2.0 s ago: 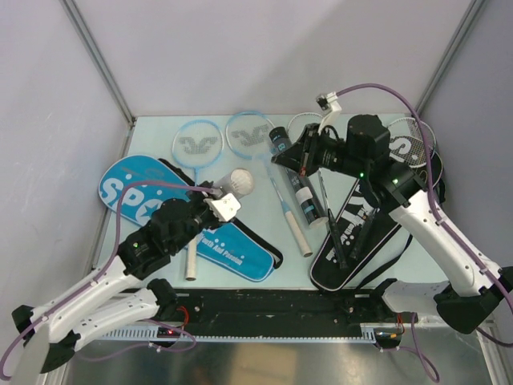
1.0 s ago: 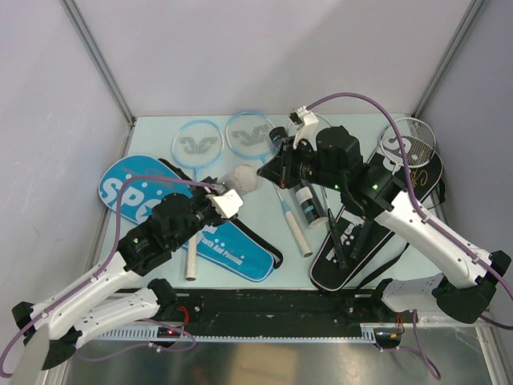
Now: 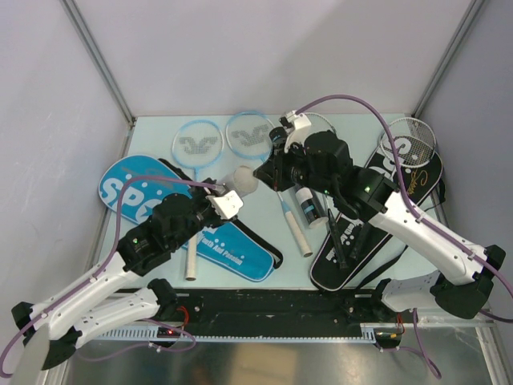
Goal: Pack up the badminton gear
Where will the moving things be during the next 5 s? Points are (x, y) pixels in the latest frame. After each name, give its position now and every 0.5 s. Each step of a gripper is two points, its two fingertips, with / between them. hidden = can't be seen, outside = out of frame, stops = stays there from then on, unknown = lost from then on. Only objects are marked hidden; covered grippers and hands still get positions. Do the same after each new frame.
white shuttlecock tube: (215, 199) (215, 199) (215, 198) (211, 197) (197, 197) (179, 197) (178, 197) (182, 197) (196, 201) (211, 211) (218, 217)
clear round tube lid: (245, 179) (246, 178) (256, 190) (272, 213) (274, 220) (274, 221) (272, 220) (269, 210) (271, 183) (268, 172) (257, 187)
robot's left gripper: (218, 182)/(231, 200) (221, 181)/(233, 198) (222, 180)/(235, 198) (220, 178)/(233, 196) (197, 178)/(214, 193) (177, 176)/(198, 188) (176, 176)/(197, 188) (180, 176)/(200, 189) (198, 180)/(215, 194) (223, 193)/(235, 212) (229, 200)/(239, 220)
robot's right gripper: (255, 173)/(256, 172) (245, 176)/(256, 171) (258, 167)/(266, 164) (257, 173)/(267, 170) (277, 210)/(287, 208) (269, 225)/(277, 223) (264, 226)/(269, 224) (264, 219)/(264, 219) (270, 176)/(270, 176) (264, 188)/(264, 188) (255, 198)/(255, 198)

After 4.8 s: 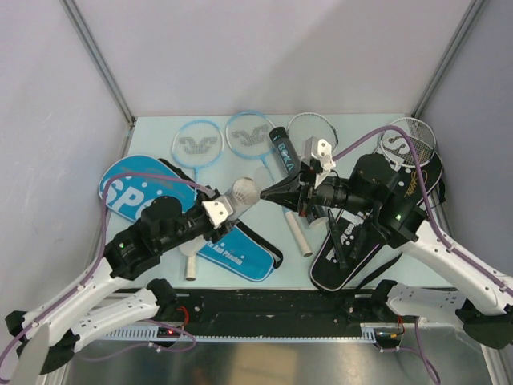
clear round tube lid: (263, 181) (251, 193) (249, 197) (251, 197) (252, 197) (252, 196) (251, 195) (251, 192) stops
robot's left gripper: (228, 199)/(239, 218) (228, 202)/(238, 222) (228, 202)/(236, 222) (228, 202)/(236, 222) (229, 200)/(237, 221) (229, 201)/(238, 221) (226, 198)/(234, 218) (230, 190)/(239, 210) stops
robot's right gripper: (261, 193)/(261, 193) (250, 204)/(250, 204) (247, 209)/(247, 209) (247, 208)/(247, 208) (254, 188)/(255, 186) (245, 191)/(246, 190) (234, 205)/(235, 204) (243, 200)/(243, 199) (254, 193)/(255, 190) (259, 181)/(265, 173) (256, 177)/(256, 176)

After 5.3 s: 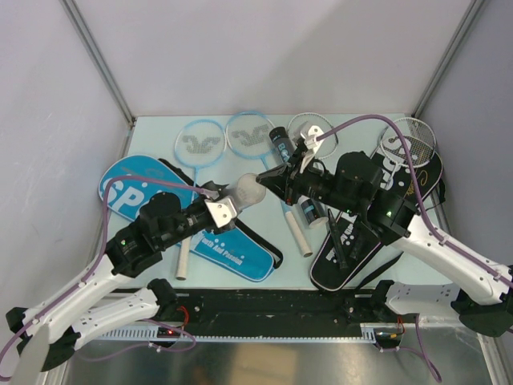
robot's right gripper: (258, 176)/(258, 175) (256, 175)/(256, 174) (251, 178)/(255, 169) (250, 180)/(254, 171) (250, 176)/(250, 176) (262, 172)/(262, 172) (269, 165)/(269, 165) (265, 173)/(265, 173) stops

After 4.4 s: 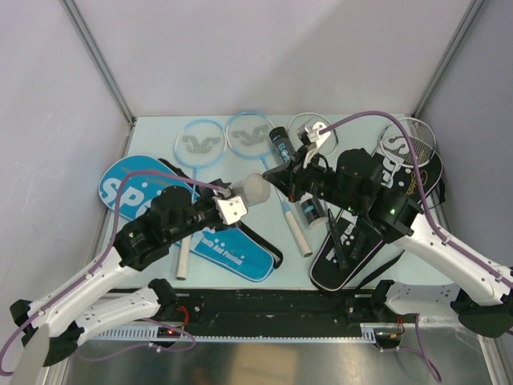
robot's right gripper: (264, 174)/(264, 174) (265, 173)/(265, 173) (265, 172)/(265, 172) (266, 170)/(266, 170) (262, 173)/(266, 170) (260, 175)/(268, 167) (260, 177)/(268, 168) (261, 182)/(264, 179) (266, 183)/(271, 179) (265, 184)/(271, 180) (266, 179)/(266, 179)

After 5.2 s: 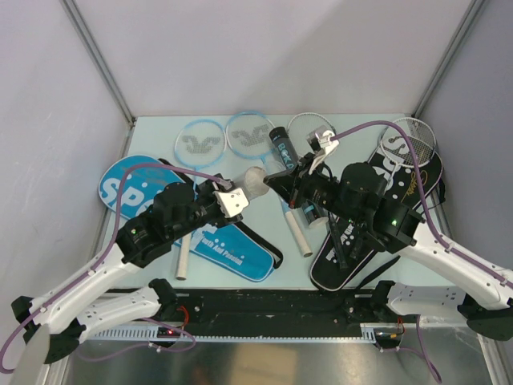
white shuttlecock tube: (223, 201) (222, 201) (221, 201) (221, 201) (220, 202) (217, 202) stops
clear round tube lid: (256, 180) (256, 180) (255, 180) (255, 180) (253, 180) (251, 179) (247, 178) stops
robot's right gripper: (265, 178)/(265, 178) (255, 185)/(255, 185) (251, 188)/(251, 188) (249, 187)/(249, 187) (248, 186)/(248, 186) (247, 187)/(247, 187) (240, 185)/(240, 185) (244, 185)/(245, 182) (248, 179)/(249, 175) (245, 174)/(246, 171) (243, 173)/(244, 170)

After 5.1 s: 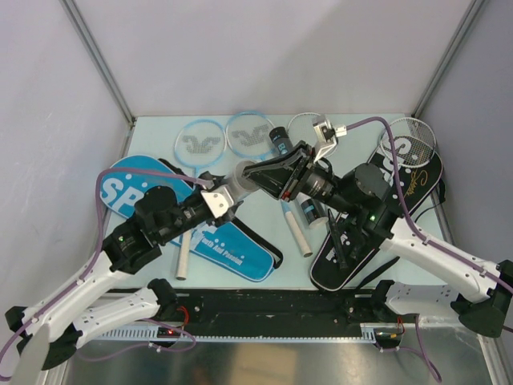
white shuttlecock tube: (214, 201) (216, 201) (217, 201) (216, 201) (217, 201) (219, 199) (219, 197) (221, 196) (224, 194) (223, 190) (234, 181)
clear round tube lid: (248, 175) (249, 177) (250, 179) (249, 177) (250, 178) (252, 176) (253, 173) (256, 173) (258, 173) (256, 165) (243, 133)
robot's left gripper: (231, 178)/(243, 199) (231, 181)/(243, 201) (230, 184)/(241, 204) (231, 183)/(242, 203) (231, 183)/(242, 203) (233, 180)/(243, 201) (235, 174)/(246, 194) (234, 177)/(245, 197) (232, 175)/(243, 195) (235, 168)/(247, 187) (231, 153)/(248, 166)
robot's right gripper: (243, 171)/(245, 168) (235, 166)/(237, 163) (238, 172)/(240, 170) (241, 177)/(243, 174) (241, 176)/(243, 174) (246, 174)/(248, 173) (260, 167)/(261, 165) (254, 167)/(257, 166) (254, 169)/(256, 168) (265, 163)/(269, 161) (289, 172)/(298, 164)

